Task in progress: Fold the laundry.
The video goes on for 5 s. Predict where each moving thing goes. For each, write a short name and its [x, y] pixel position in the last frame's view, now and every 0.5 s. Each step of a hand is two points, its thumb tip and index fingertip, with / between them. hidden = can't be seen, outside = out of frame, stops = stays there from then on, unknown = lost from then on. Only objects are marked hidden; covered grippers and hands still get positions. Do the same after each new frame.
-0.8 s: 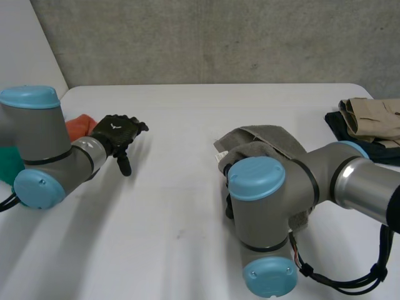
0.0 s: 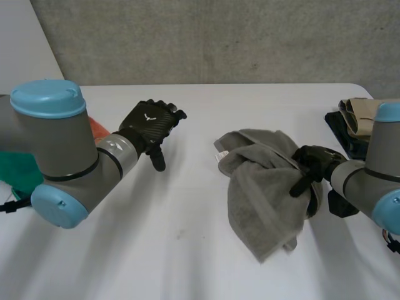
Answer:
gray towel: [267, 187] [254, 195] [241, 203] [229, 168] [218, 133] [210, 114] [215, 161] [210, 152] [212, 143] [216, 91] [216, 108]
left robot hand: [161, 169]/[185, 117] [168, 170]/[185, 135] [176, 172]/[184, 152] [166, 151]/[173, 132] [156, 130]/[161, 111] [148, 118]/[151, 99] [146, 143]/[152, 123] [119, 128]/[122, 104] [99, 120]/[100, 93] [98, 70]/[98, 52] [109, 107]/[110, 90]
right robot hand: [293, 193]/[296, 161] [276, 184]/[268, 155] [259, 174]/[241, 149] [258, 152]/[241, 131] [257, 130]/[242, 114] [264, 121]/[251, 102] [306, 163]/[292, 110] [335, 130]/[326, 94] [351, 103]/[344, 91] [346, 73]/[337, 57] [327, 120]/[320, 97]

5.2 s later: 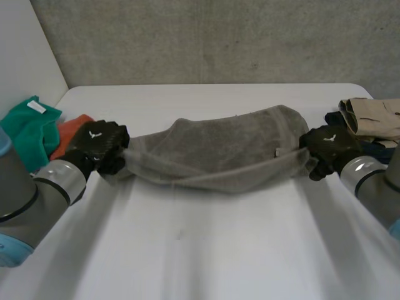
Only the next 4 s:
gray towel: [221, 150] [221, 159] [221, 160] [219, 180] [217, 199] [216, 125] [211, 116] [211, 163] [212, 164]
left robot hand: [122, 163]/[126, 146] [114, 158]/[116, 141] [114, 165]/[116, 148] [100, 195]/[105, 176] [86, 226]/[94, 204] [93, 92]/[96, 74] [103, 137]/[104, 118] [104, 206]/[118, 169] [104, 232]/[121, 197]
right robot hand: [313, 176]/[304, 152] [348, 154]/[330, 133] [314, 166]/[277, 144] [351, 191]/[323, 175] [387, 216]/[369, 206] [372, 66]/[364, 50] [353, 107]/[348, 95] [348, 169]/[342, 157] [346, 177]/[339, 164]

